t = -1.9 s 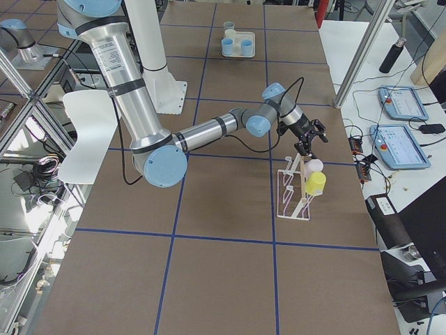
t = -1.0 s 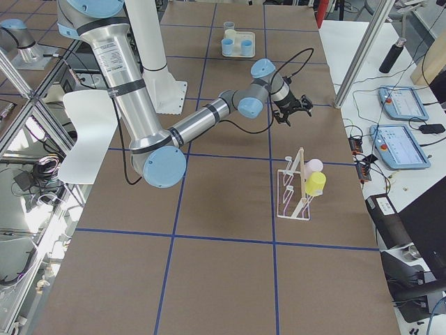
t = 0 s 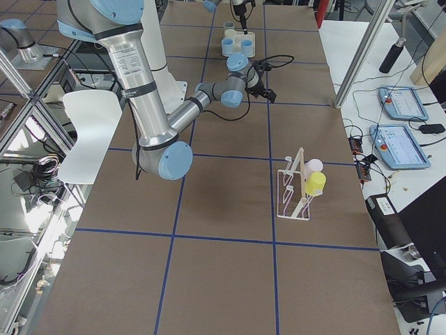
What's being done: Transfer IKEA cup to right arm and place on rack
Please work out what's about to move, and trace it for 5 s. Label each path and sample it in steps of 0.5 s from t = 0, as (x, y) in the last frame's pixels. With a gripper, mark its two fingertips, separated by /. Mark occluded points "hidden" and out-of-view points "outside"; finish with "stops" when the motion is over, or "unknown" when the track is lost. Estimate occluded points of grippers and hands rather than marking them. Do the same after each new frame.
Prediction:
light blue cup: (246, 47) (246, 47) (247, 47) (249, 43) (252, 39) (254, 36) (255, 35) (252, 36) (240, 45) (240, 52) (236, 56)
robot's left gripper: (246, 28)/(247, 33) (246, 33)/(247, 38) (248, 38)/(249, 41) (248, 40)/(248, 41) (249, 38)/(249, 38) (254, 29)/(254, 29) (257, 31)/(257, 31) (248, 33)/(248, 33) (239, 42)/(239, 42) (243, 49)/(243, 49) (236, 55)/(236, 55)
robot's right gripper: (258, 97)/(273, 101) (253, 96)/(268, 100) (253, 95)/(267, 100) (253, 95)/(267, 100) (252, 95)/(266, 100) (247, 90)/(261, 95) (238, 81)/(252, 85) (230, 76)/(244, 81) (225, 75)/(240, 80) (223, 73)/(238, 78) (223, 70)/(237, 75)

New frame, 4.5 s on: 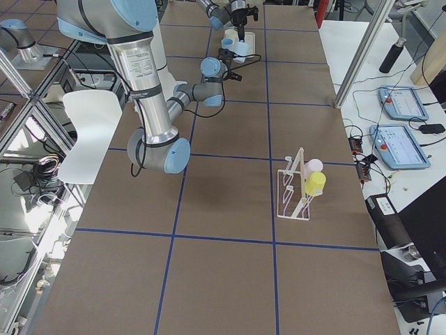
light blue cup: (240, 52) (236, 56) (232, 58) (231, 60) (231, 61) (231, 62) (233, 63) (234, 64) (237, 66) (249, 76) (272, 90)
robot's left gripper: (243, 49)/(243, 49) (236, 55)/(236, 55) (232, 59)/(232, 59) (231, 61)/(231, 61) (231, 61)/(231, 61) (231, 61)/(231, 61) (231, 61)/(231, 61) (231, 60)/(231, 59) (238, 55)/(237, 50) (249, 43)/(248, 43) (256, 20)/(252, 25)
robot's right gripper: (223, 73)/(238, 78) (223, 70)/(237, 75) (222, 69)/(237, 74) (222, 68)/(236, 73) (221, 69)/(235, 73) (221, 68)/(235, 72) (223, 68)/(233, 72) (223, 69)/(234, 72) (228, 71)/(239, 75) (242, 82)/(254, 84) (261, 96)/(274, 92)

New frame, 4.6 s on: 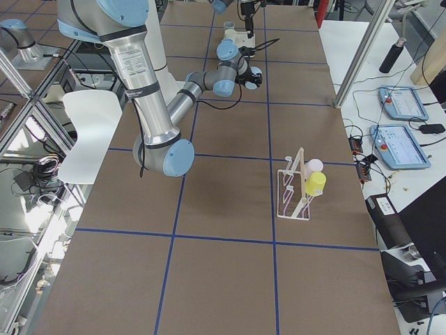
light blue cup: (253, 78) (280, 95) (306, 112) (320, 133) (328, 156) (336, 178) (334, 186) (330, 190) (327, 193) stops
robot's left gripper: (252, 38)/(250, 39) (257, 14)/(253, 20) (258, 3)/(253, 9) stops
robot's right gripper: (246, 85)/(258, 85) (270, 101)/(283, 96) (306, 120)/(318, 109) (331, 141)/(340, 129) (344, 173)/(351, 159) (341, 191)/(348, 176) (338, 196)/(345, 182) (333, 199)/(339, 185) (330, 201)/(337, 187) stops

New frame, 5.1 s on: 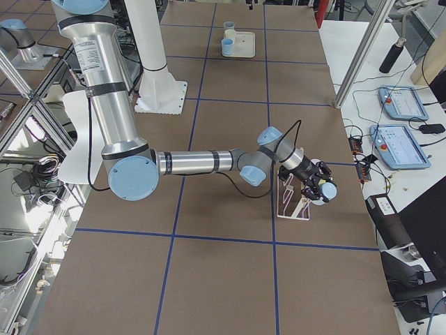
robot's left gripper: (257, 3)/(252, 9) (257, 3)/(252, 9) (257, 3)/(252, 9) (257, 3)/(252, 9) (256, 3)/(251, 9) (254, 2)/(249, 9) (248, 1)/(244, 7) (242, 4)/(239, 11) (235, 15)/(232, 21) (233, 17)/(231, 23) (232, 21)/(232, 23)
robot's right gripper: (327, 201)/(334, 188) (327, 200)/(333, 187) (325, 200)/(333, 183) (329, 185)/(337, 165) (323, 171)/(336, 151) (297, 154)/(318, 145) (277, 122)/(296, 127) (258, 104)/(274, 112) (252, 103)/(267, 111) stops

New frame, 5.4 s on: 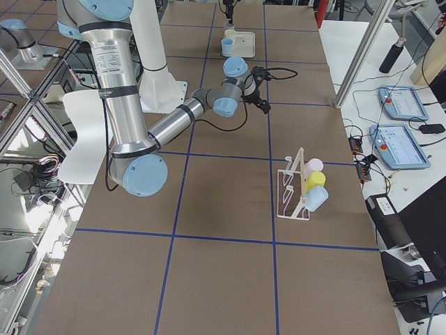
grey cup: (229, 29) (229, 29) (233, 24) (240, 14) (247, 5) (251, 5) (251, 16) (245, 31) (236, 43) (229, 51) (230, 52)
robot's left gripper: (232, 21)/(231, 23) (232, 22)/(231, 23) (233, 21)/(233, 21) (238, 10)/(238, 10) outside outside (251, 14)/(251, 13) (244, 36)/(245, 36) (241, 49)/(241, 49) (237, 56)/(237, 56) (236, 57)/(236, 57)
robot's right gripper: (251, 104)/(266, 112) (251, 104)/(266, 112) (250, 102)/(265, 110) (246, 93)/(261, 100) (241, 88)/(257, 94) (238, 85)/(254, 89) (238, 71)/(255, 76) (232, 67)/(248, 71) (230, 66)/(246, 70) stops

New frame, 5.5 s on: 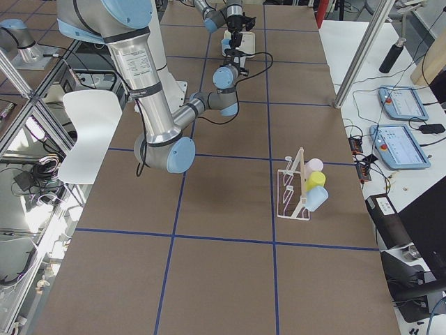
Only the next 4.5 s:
grey cup: (230, 53) (237, 59) (252, 72) (266, 91) (281, 113) (290, 131) (287, 143) (284, 155) (286, 159) (289, 164)
robot's left gripper: (236, 57)/(236, 57) (238, 54)/(242, 49) (245, 45)/(247, 44) (247, 25)/(247, 28) (252, 11)/(249, 16) (254, 2)/(250, 8) stops
robot's right gripper: (232, 66)/(244, 68) (234, 68)/(246, 71) (247, 82)/(258, 83) (260, 100)/(273, 98) (280, 117)/(293, 110) (294, 146)/(305, 133) (296, 159)/(304, 145) (289, 162)/(297, 149) (289, 170)/(296, 157) (292, 170)/(300, 157)

